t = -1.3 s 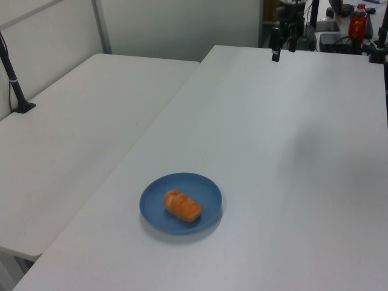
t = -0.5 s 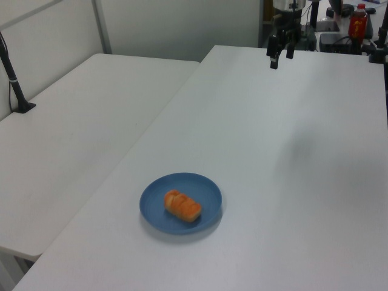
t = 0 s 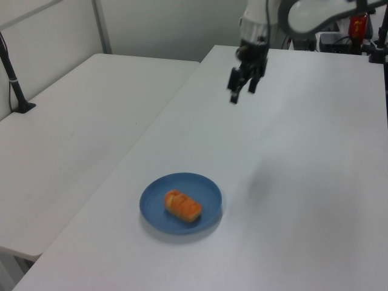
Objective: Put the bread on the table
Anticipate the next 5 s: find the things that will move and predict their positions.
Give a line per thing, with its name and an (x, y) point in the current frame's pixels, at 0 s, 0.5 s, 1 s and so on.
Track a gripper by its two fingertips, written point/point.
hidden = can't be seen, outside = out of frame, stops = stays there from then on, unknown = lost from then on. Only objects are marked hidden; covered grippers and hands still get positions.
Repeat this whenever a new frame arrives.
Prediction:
golden bread loaf: (182, 206) (182, 206) (182, 206) (182, 206) (182, 206) (183, 205) (184, 202) (182, 195) (179, 170) (187, 126) (201, 96)
gripper: (249, 94)/(233, 103) (216, 134)/(196, 143) (206, 172)/(186, 186) (201, 183)/(182, 198) (198, 191)/(178, 206) (196, 196)/(177, 211) (189, 200)/(181, 207) (185, 200)/(183, 203) (178, 171)/(176, 173) (188, 127)/(186, 129) (201, 95)/(199, 96)

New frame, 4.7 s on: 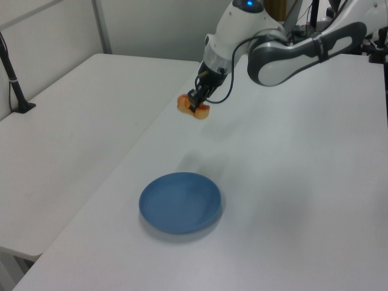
golden bread loaf: (193, 107) (207, 88) (224, 72) (243, 61) (250, 70) (253, 78) stops
gripper: (194, 110)/(192, 111) (208, 87)/(206, 88) (226, 73)/(224, 74) (246, 62)/(244, 64) (252, 70)/(251, 71) (253, 80)/(252, 82) (257, 78)/(250, 85) (265, 71)/(255, 82) (263, 58)/(251, 68) (265, 47)/(250, 53) (282, 48)/(268, 55)

